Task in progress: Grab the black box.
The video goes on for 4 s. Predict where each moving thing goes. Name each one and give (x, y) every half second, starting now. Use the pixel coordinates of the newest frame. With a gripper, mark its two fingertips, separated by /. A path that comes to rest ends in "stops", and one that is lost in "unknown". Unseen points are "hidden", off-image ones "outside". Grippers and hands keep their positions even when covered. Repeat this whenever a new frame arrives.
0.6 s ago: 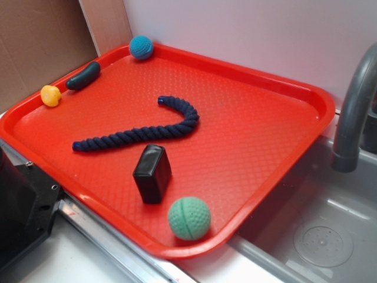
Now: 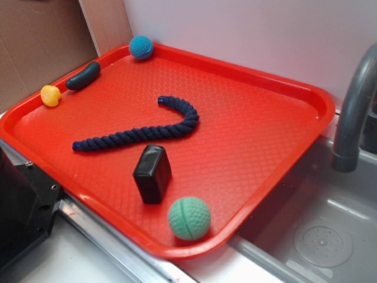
black box: (153, 174) (153, 174) (153, 174) (151, 176) (149, 180) (147, 184) (142, 179) (133, 161) (127, 57)
green ball: (189, 219) (189, 219) (189, 219) (189, 219) (188, 219) (187, 220) (183, 219) (176, 215) (173, 222)
robot's right gripper: outside/(42, 1) (85, 46)/(139, 41) (100, 68)/(154, 64) (143, 158)/(194, 161) (131, 180)/(181, 188) (131, 178)/(179, 191) (140, 185)/(179, 208) (140, 182)/(173, 202) (129, 67)/(162, 79)

